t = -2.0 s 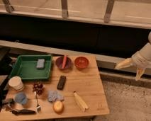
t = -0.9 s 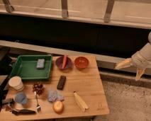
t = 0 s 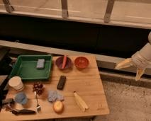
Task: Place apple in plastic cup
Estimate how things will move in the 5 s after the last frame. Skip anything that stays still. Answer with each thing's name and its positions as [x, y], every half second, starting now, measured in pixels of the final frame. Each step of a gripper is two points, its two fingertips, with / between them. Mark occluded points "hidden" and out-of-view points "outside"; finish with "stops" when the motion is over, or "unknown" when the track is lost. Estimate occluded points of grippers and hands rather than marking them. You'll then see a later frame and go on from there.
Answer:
robot's right gripper: [119, 69]/[137, 79] [119, 69]/[137, 79] [104, 69]/[123, 77] [92, 70]/[109, 77] [91, 71]/[109, 77] [82, 80]/[100, 85] [67, 87]/[86, 88] [61, 92]/[80, 91] [59, 94]/[77, 93] [53, 99]/[71, 98] [53, 99]/[71, 98]

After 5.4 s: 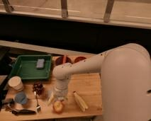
yellow-red apple: [58, 107] [58, 107] [58, 107] [57, 105] [55, 99] [52, 96] [48, 92] [34, 85] [26, 86] [21, 89] [17, 91]
robot's right gripper: [51, 104]/[69, 102] [51, 106]/[68, 104] [51, 108]/[66, 108] [55, 107]/[60, 106] [55, 98]/[56, 98] [53, 96]/[55, 96] [51, 94]/[53, 94] [35, 86]/[37, 86] [24, 85]/[25, 84] [21, 87]/[22, 87] [17, 93]/[19, 93]

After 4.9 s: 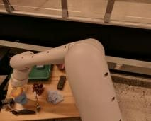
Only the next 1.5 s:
yellow-red apple: [17, 91] [18, 93] [18, 95] [19, 97]
robot's right gripper: [17, 92]/[19, 92] [14, 98]/[25, 95] [10, 100]/[30, 95] [10, 100]/[30, 95]

